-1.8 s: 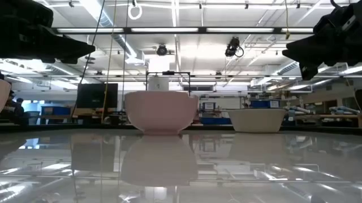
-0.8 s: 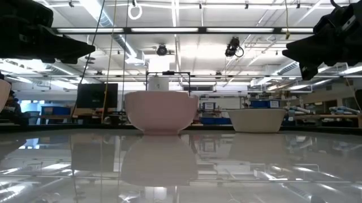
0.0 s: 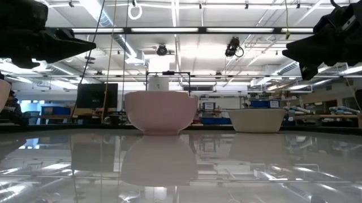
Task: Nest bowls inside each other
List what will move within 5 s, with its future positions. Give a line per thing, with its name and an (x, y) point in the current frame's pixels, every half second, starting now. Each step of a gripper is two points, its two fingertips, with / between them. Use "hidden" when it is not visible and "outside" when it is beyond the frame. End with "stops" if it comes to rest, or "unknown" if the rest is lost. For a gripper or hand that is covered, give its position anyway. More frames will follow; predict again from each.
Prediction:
beige bowl: (257, 120) (257, 120) (257, 120) (257, 120) (244, 109) (222, 90) (200, 70) (170, 84) hidden hidden hidden
robot's left gripper: (94, 46)/(88, 48) (96, 45)/(93, 48) (96, 44)/(92, 38) (95, 31)/(91, 21) (96, 34)/(91, 23) (96, 33)/(91, 24) (97, 41)/(95, 32) (97, 45)/(95, 37) (98, 54)/(96, 47) (101, 53)/(99, 45) (91, 58)/(86, 51)
robot's right gripper: (286, 49)/(282, 55) (277, 48)/(277, 53) (272, 69)/(273, 73) (270, 91)/(274, 91) (275, 111)/(279, 110) (266, 118)/(267, 118) (215, 64)/(215, 64) (175, 81)/(176, 82) (175, 85)/(179, 88) (184, 88)/(189, 90) (199, 72)/(203, 74)

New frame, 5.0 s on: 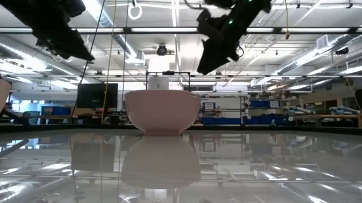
peach bowl: (2, 96) (2, 96) (2, 96) (2, 96) (2, 96) (2, 96) (2, 96) (2, 96) (4, 105) (4, 107) (10, 106)
robot's left gripper: (91, 58)/(86, 51) (11, 77)/outside outside outside (5, 79)/outside (2, 79)/outside (8, 80)/outside outside (16, 103)/outside (27, 103)/(7, 101) (39, 98)/(20, 95)
robot's right gripper: (199, 72)/(203, 74) (215, 54)/(219, 59) (215, 52)/(219, 58) (175, 53)/(179, 63) (114, 75)/(123, 84) (56, 72)/(71, 82) (22, 89)/(43, 98) (4, 71)/(37, 84) (14, 93)/(46, 102) (6, 96)/(40, 113) (35, 106)/(57, 116)

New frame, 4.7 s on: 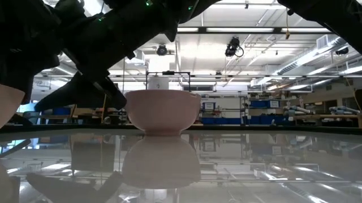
large pink bowl: (163, 112) (163, 112) (163, 112) (163, 112) (163, 112) (187, 112) (187, 112) (173, 112) stops
peach bowl: (4, 105) (14, 106) (100, 77) (153, 78) (164, 100) (193, 96) (187, 103) (174, 98) stops
robot's left gripper: (29, 102)/(8, 100) (43, 98)/(26, 95) (81, 15)/(72, 6) (79, 35)/(73, 30) (78, 41)/(71, 36) (80, 40)/(75, 35) (76, 38)/(69, 32) (75, 38)/(69, 32) (74, 29)/(67, 21) (82, 32)/(78, 24) (82, 32)/(77, 25)
robot's right gripper: (7, 89)/(40, 108) (41, 114)/(53, 119) (130, 57)/(131, 57) (181, 80)/(182, 80) (192, 94)/(200, 93) (200, 56)/(209, 57) (215, 93)/(224, 91) (223, 43)/(230, 46) outside outside outside

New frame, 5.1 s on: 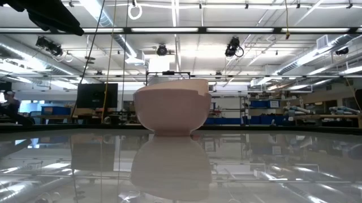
small orange and blue bowl: hidden (242, 36) (192, 73) (173, 92) (173, 99) hidden hidden hidden hidden hidden hidden
robot's left gripper: (82, 32)/(77, 25) (84, 37)/(80, 30) (84, 40)/(80, 34) (99, 49)/(101, 46) (104, 54)/(106, 51) (106, 56)/(108, 54) (105, 55)/(107, 54) (102, 29)/(103, 24) outside (95, 14)/(94, 12) (98, 27)/(98, 27)
robot's right gripper: outside (244, 55)/(244, 56) (187, 67)/(187, 68) (183, 76)/(189, 80) (197, 55)/(203, 57) (179, 89)/(185, 90) (190, 60)/(195, 63) (224, 4)/(224, 15) outside (267, 4)/(267, 4) (267, 23)/(267, 23)

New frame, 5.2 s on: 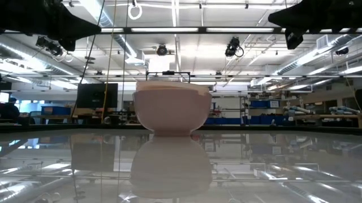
robot's left gripper: (100, 29)/(100, 29) (101, 28)/(101, 28) (99, 23)/(99, 23) (99, 35)/(99, 35) (86, 29)/(86, 29) (95, 42)/(95, 42) (98, 55)/(98, 55) stops
robot's right gripper: (269, 19)/(269, 20) (273, 23)/(273, 23) (284, 29)/(284, 29) (285, 32)/(285, 32) (282, 43)/(282, 43) (287, 40)/(287, 40) (287, 53)/(286, 53) stops

